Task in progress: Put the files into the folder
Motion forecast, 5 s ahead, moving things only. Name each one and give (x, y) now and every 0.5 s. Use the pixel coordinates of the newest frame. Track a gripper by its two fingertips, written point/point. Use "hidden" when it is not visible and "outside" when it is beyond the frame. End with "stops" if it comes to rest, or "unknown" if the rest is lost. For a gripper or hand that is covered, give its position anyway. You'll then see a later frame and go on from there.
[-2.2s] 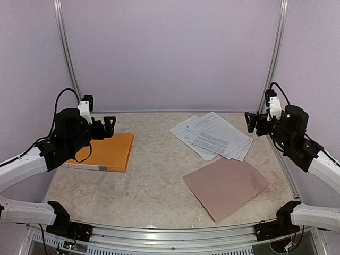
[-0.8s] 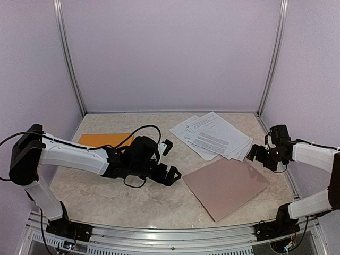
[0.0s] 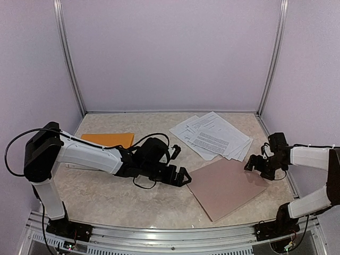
pink folder: (225, 185) (208, 186) (195, 187) (191, 188) (192, 188) (189, 187) (180, 185) (176, 186) stops
robot's left gripper: (174, 177)/(191, 180) (166, 180)/(183, 179) (144, 185)/(162, 181) (143, 195)/(162, 192) (151, 199)/(169, 195) (148, 188)/(165, 181) (142, 183)/(159, 176) (139, 182)/(156, 176) (131, 181)/(148, 174) (127, 200)/(143, 191) (137, 204)/(152, 194)
robot's right gripper: (245, 167)/(261, 175) (231, 171)/(244, 177) (210, 164)/(222, 169) (215, 167)/(231, 169) (217, 170)/(232, 171) (213, 172)/(224, 173) (207, 175)/(215, 176) (207, 174)/(210, 174) (208, 168)/(209, 168) (205, 171)/(210, 172) (206, 173)/(210, 174)

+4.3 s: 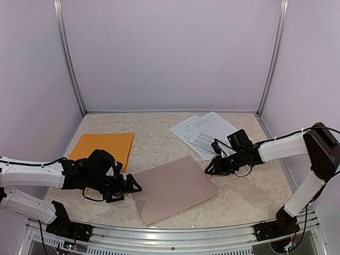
pink folder: (172, 188) (174, 187) (175, 186) (176, 185) (175, 180) (174, 177) (166, 156) (154, 153) (168, 169) (175, 171) (186, 175)
robot's left gripper: (125, 197)/(141, 189) (134, 204)/(150, 194) (142, 202)/(155, 192) (143, 199)/(154, 189) (148, 189)/(156, 179) (152, 181)/(154, 179) (153, 156)/(153, 156) (143, 154)/(143, 154) (177, 173)/(178, 173) (189, 195)/(192, 202) (203, 197)/(207, 211)
robot's right gripper: (206, 171)/(210, 172) (206, 173)/(210, 173) (206, 174)/(211, 175) (205, 175)/(209, 175) (204, 174)/(208, 175) (205, 174)/(209, 175) (209, 157)/(214, 157) (214, 155)/(220, 155) (218, 147)/(225, 148) (232, 137)/(241, 140) (240, 128)/(250, 129)

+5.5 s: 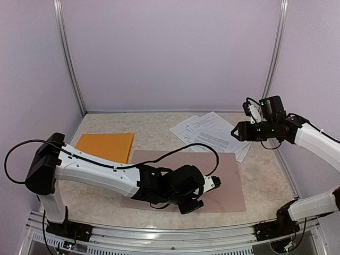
robot's left gripper: (197, 191)/(202, 204) (165, 168)/(179, 175) (171, 155)/(179, 156) (175, 161)/(180, 162) (179, 161)/(183, 162) (179, 166)/(182, 166) (180, 167)/(182, 167) (181, 167)/(181, 167) (181, 168)/(181, 168) (184, 169)/(184, 169) (183, 171)/(183, 171)
robot's right gripper: (231, 133)/(242, 134) (214, 151)/(223, 150) (202, 168)/(208, 165) (189, 179)/(195, 176) (189, 179)/(195, 176) (190, 180)/(197, 178) (191, 180)/(197, 178) (191, 180)/(197, 178) (190, 180)/(197, 178) (188, 183)/(196, 180) (184, 187)/(193, 184)

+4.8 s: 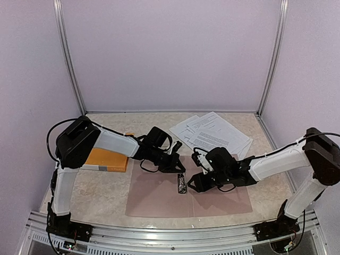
robot's right gripper: (188, 185)/(196, 181) (179, 190)/(188, 187) (178, 190)/(185, 187) (180, 189)/(185, 187) (184, 188)/(187, 187) stops

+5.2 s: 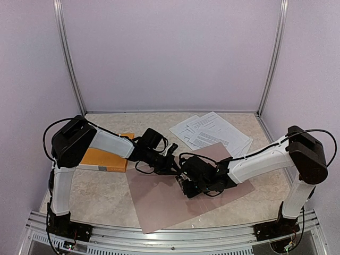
robot's left gripper: (181, 174)/(181, 174) (180, 174)/(180, 174) (179, 174)/(179, 174) (178, 176)/(178, 176) (176, 176)/(176, 176) (175, 177)/(175, 177) (174, 178)/(174, 178) (174, 179)/(174, 179) (174, 179)/(174, 179) (177, 176)/(177, 176) (185, 173)/(185, 173)
robot's right gripper: (186, 188)/(188, 187) (185, 188)/(188, 187) (185, 188)/(188, 187) (185, 188)/(188, 187) (185, 189)/(188, 187) (184, 189)/(186, 188) (184, 189)/(186, 188) (184, 189)/(186, 189) (184, 189)/(186, 189) (186, 188)/(188, 188) (194, 184)/(196, 184)

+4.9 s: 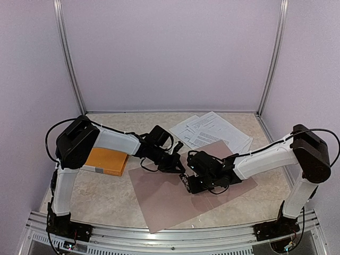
robot's left gripper: (183, 173)/(183, 173) (184, 175)/(184, 175) (183, 175)/(183, 175) (181, 175)/(181, 175) (181, 175)/(181, 175) (180, 177)/(180, 176) (179, 177)/(179, 177) (180, 174)/(180, 174) (185, 172)/(186, 172) (187, 172)/(187, 172) (206, 175)/(208, 175)
robot's right gripper: (193, 185)/(194, 185) (194, 184)/(196, 184) (194, 184)/(195, 184) (192, 185)/(193, 185) (191, 185)/(193, 185) (191, 185)/(193, 185) (191, 185)/(193, 185) (191, 185)/(193, 185) (195, 182)/(199, 181) (197, 178)/(207, 174) (219, 171)/(231, 170)

